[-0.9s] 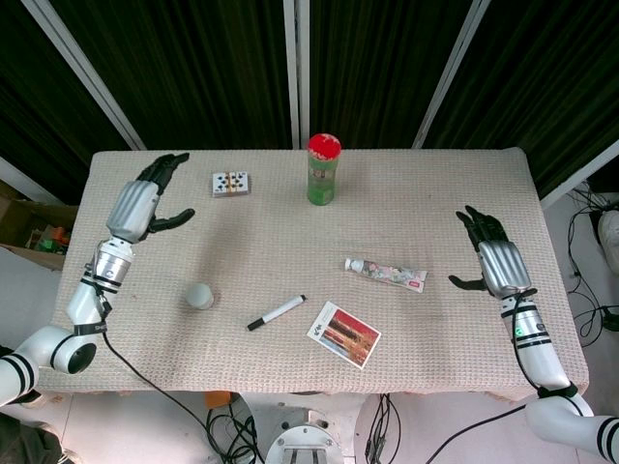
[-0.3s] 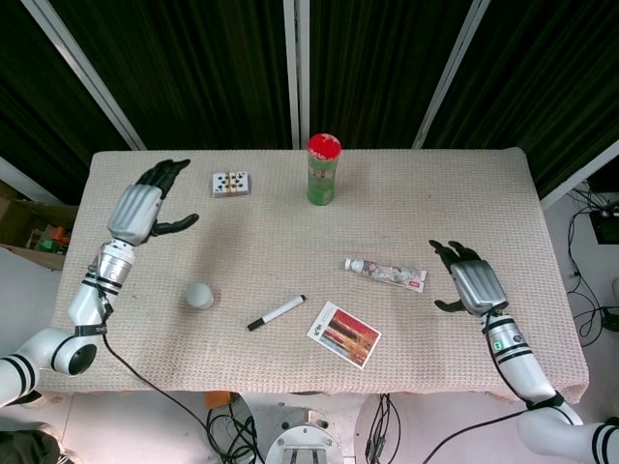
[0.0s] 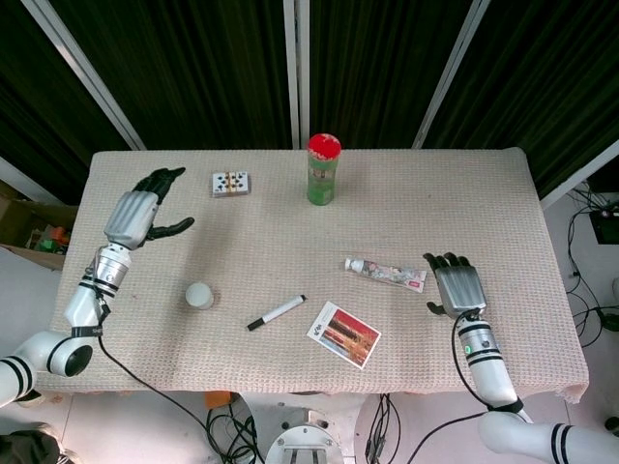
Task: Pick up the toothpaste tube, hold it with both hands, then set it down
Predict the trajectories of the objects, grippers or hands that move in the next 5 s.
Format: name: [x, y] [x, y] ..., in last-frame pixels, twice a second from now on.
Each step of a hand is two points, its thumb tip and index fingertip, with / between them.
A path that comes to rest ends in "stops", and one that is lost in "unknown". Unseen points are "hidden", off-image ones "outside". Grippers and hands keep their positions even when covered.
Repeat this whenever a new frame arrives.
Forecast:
toothpaste tube: [387, 274] [387, 274] [387, 274] [386, 271] [381, 267] [369, 255] [345, 255] [324, 258] [314, 259] [308, 263] [308, 266]
left robot hand: [193, 220]/[185, 169] [189, 221]/[181, 172] [187, 220]/[178, 173] [187, 220]/[179, 172] [188, 220]/[180, 173] [189, 213]/[184, 174] [215, 208]/[221, 184] [269, 224]/[276, 204] [294, 233]/[302, 210] [307, 245]/[314, 214] [313, 249]/[320, 209]
right robot hand: [427, 304]/[424, 255] [403, 291]/[404, 255] [399, 288]/[400, 259] [399, 285]/[400, 260] [395, 281]/[398, 260] [382, 270]/[385, 252] [360, 271]/[364, 253] [339, 275]/[344, 257] [329, 275]/[332, 257] [322, 276]/[324, 259] [321, 277]/[323, 261]

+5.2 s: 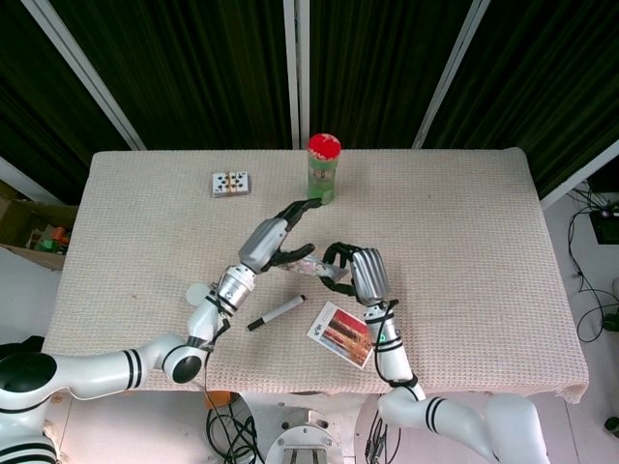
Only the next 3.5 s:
toothpaste tube: [309, 266] [310, 256] [309, 253] [309, 258] [310, 254] [357, 256] [392, 287] [399, 291]
left robot hand: [313, 246]/[321, 204] [306, 236]/[316, 195] [307, 236]/[314, 193] [314, 247]/[319, 195] [311, 248]/[317, 190] [223, 201]/[218, 150] [171, 225]/[162, 175] [139, 263]/[127, 205]
right robot hand: [321, 277]/[324, 261] [323, 272]/[327, 256] [321, 270]/[326, 254] [318, 274]/[324, 260] [321, 276]/[329, 263] [370, 270]/[371, 252] [418, 292]/[406, 247] [471, 297]/[464, 233]

